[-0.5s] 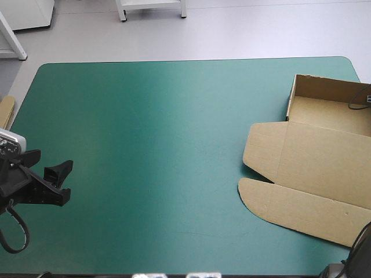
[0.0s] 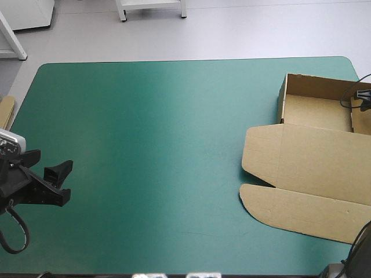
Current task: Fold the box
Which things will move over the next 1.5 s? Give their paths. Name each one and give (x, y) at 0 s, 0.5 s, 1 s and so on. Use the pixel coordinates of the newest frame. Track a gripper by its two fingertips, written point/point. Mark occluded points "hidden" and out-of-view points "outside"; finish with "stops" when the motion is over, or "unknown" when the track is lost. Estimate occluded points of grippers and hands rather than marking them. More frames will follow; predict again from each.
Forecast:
left gripper: (39, 152)/(72, 162) (37, 151)/(70, 161) (27, 149)/(61, 159) (6, 182)/(41, 186)
right gripper: outside outside (332, 105)/(328, 125) (309, 138)/(293, 145)

